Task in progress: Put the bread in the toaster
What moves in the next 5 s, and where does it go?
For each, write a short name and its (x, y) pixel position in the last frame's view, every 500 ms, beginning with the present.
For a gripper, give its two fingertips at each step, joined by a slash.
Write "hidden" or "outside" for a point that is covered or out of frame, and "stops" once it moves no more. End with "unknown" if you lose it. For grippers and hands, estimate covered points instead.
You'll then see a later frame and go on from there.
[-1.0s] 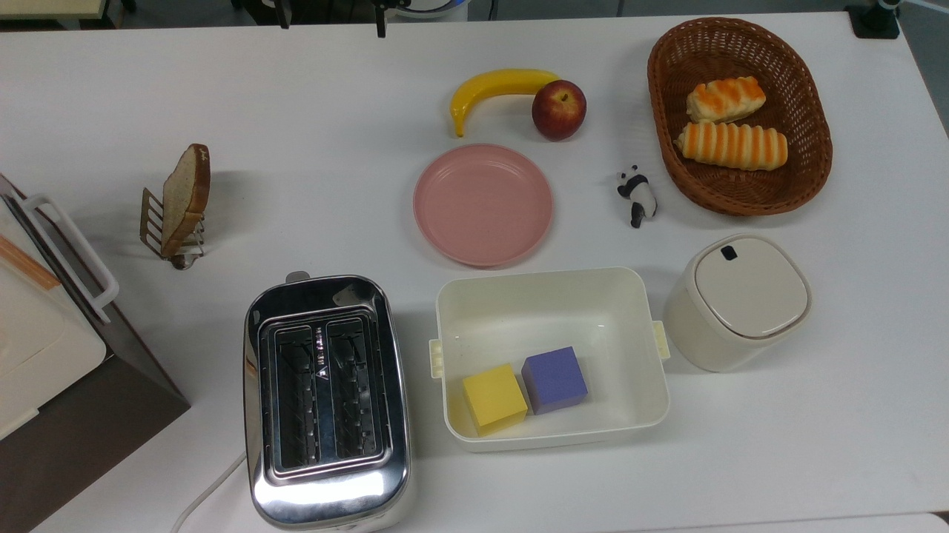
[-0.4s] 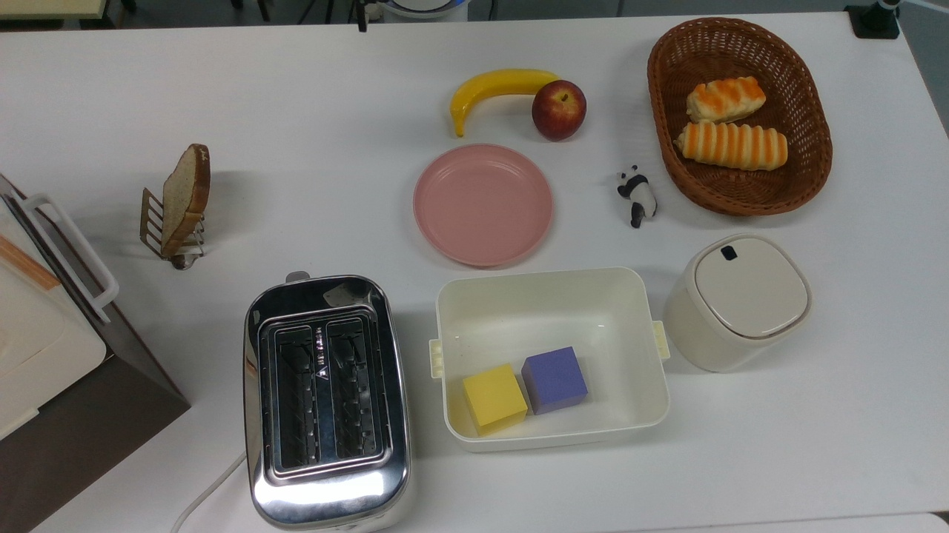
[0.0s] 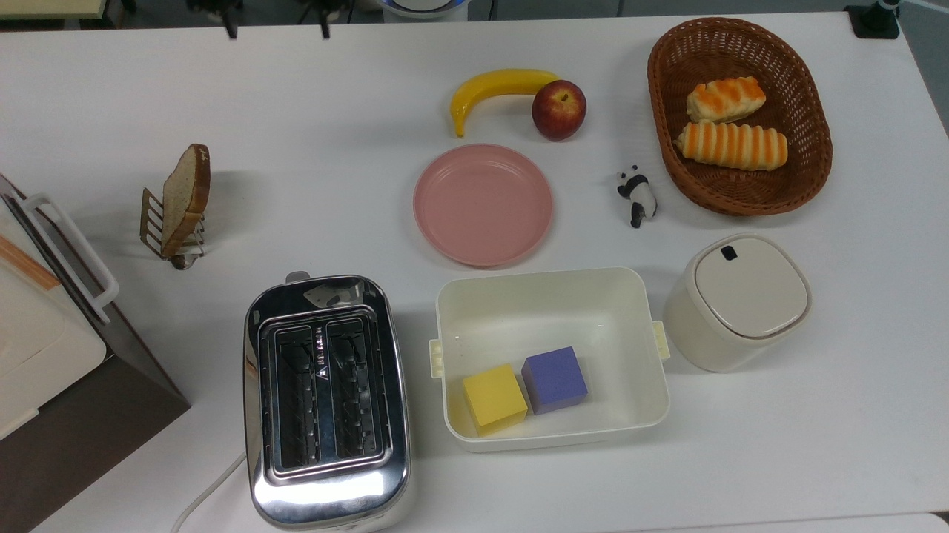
slice of bread: (185, 201) (185, 201) (185, 201) (178, 201) (171, 201) (161, 199) (180, 195) (220, 199) (262, 248) (328, 304) (343, 326)
gripper: (238, 32)/(323, 32) (208, 94)/(287, 95) (159, 157)/(216, 159) (164, 170)/(198, 172) (161, 169)/(180, 170) (152, 163)/(165, 164) (164, 153)/(178, 154) (207, 139)/(222, 140) (246, 183)/(264, 183) (319, 243)/(332, 242) (337, 269)/(347, 269)

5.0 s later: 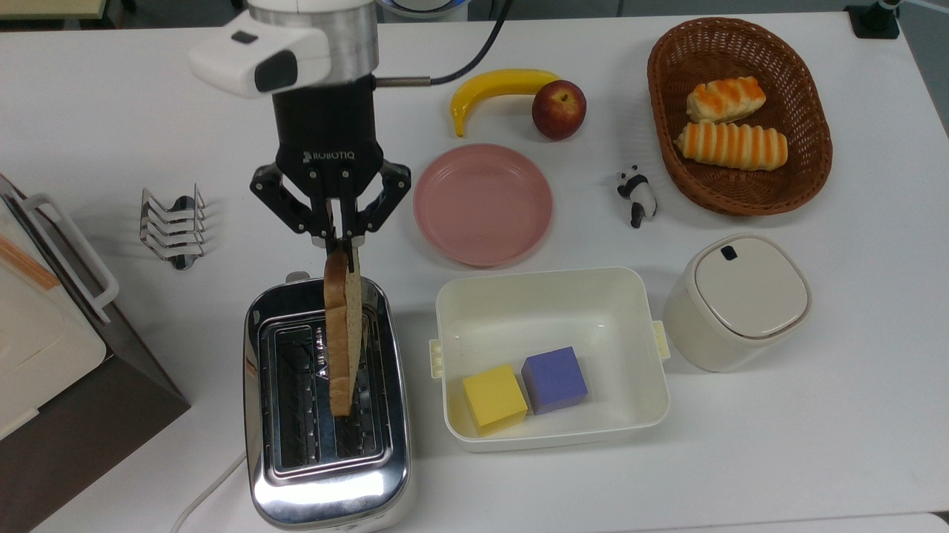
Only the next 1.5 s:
slice of bread: (342, 326) (344, 341) (351, 368) (357, 380)
gripper: (337, 268)/(347, 268) (333, 284)/(354, 284) (299, 276)/(388, 274) (346, 194)/(430, 191)

